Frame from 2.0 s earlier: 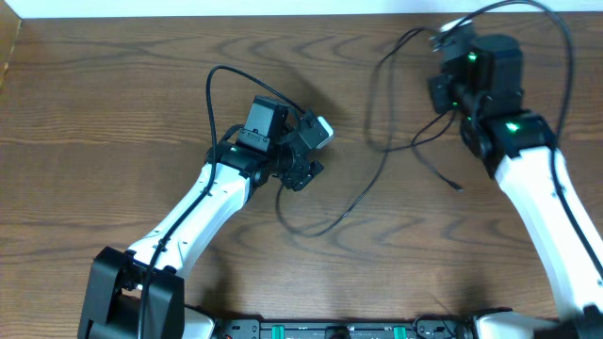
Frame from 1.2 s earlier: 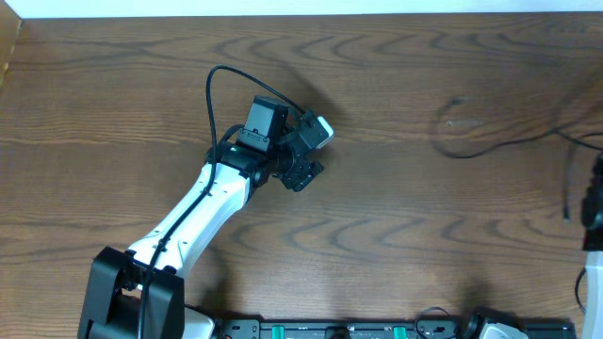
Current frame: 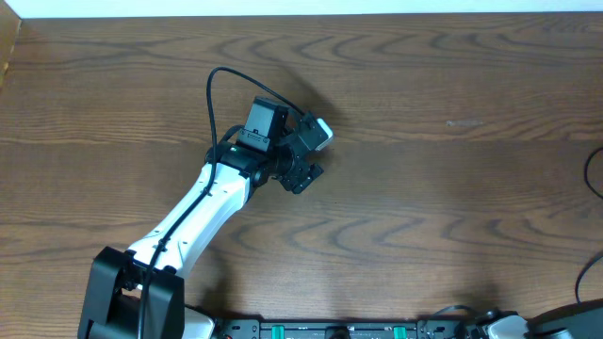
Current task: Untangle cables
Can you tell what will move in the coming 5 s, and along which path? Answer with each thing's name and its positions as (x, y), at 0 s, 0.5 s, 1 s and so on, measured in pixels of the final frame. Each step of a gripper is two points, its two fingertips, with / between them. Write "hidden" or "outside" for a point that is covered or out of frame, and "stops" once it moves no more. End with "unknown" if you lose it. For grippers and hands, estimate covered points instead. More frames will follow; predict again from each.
black cable: (592, 175) (586, 179) (585, 182) (579, 182) (572, 180) (571, 178) (572, 174) (575, 171) stops
robot's left gripper: (304, 143)/(322, 170) (303, 144)/(322, 171) (302, 143)/(323, 172) (302, 143)/(323, 172) (302, 143)/(323, 172) (302, 143)/(323, 172) (302, 142)/(324, 172) (303, 142)/(324, 171) (278, 125)/(304, 150) (180, 79)/(220, 88) (116, 86)/(172, 89)
robot's right gripper: outside outside outside outside outside outside outside/(598, 200) (568, 69)/(576, 110) (455, 83)/(500, 80) (431, 65)/(481, 58) (504, 51)/(574, 68)

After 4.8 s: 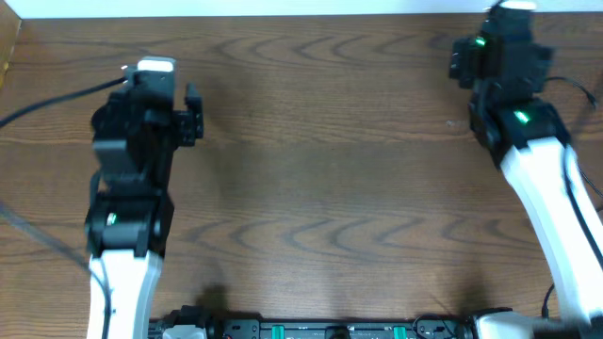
robot's left gripper: (142, 78)/(191, 83) (84, 124)/(149, 123) (54, 222)/(139, 209) (73, 224)/(150, 212) (84, 229)/(157, 219) stops
robot's right gripper: (475, 43)/(536, 49) (533, 121)/outside (566, 178)/outside (515, 157)/(569, 194) (484, 127)/(536, 160) (485, 145)/(558, 171) (498, 153)/(571, 183) (453, 156)/(528, 171) (450, 156)/(524, 170) (451, 161)/(524, 173) (358, 185)/(418, 164)

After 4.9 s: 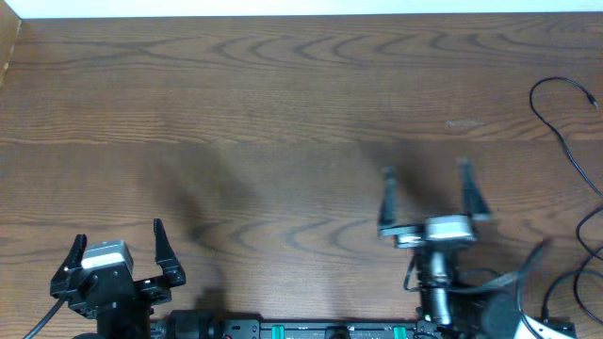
robot's left gripper: (87, 231)/(159, 221) (87, 231)/(159, 221) (87, 231)/(159, 221) (87, 231)/(159, 221) (87, 231)/(159, 221) (87, 231)/(159, 221) (118, 208)/(190, 214) (190, 175)/(245, 199) (202, 182)/(251, 204) (198, 190)/(245, 206) (197, 190)/(245, 206)
robot's right gripper: (377, 176)/(444, 163) (381, 191)/(428, 160) (425, 211)/(476, 194) (442, 209)/(495, 201) (453, 206)/(507, 202) stops

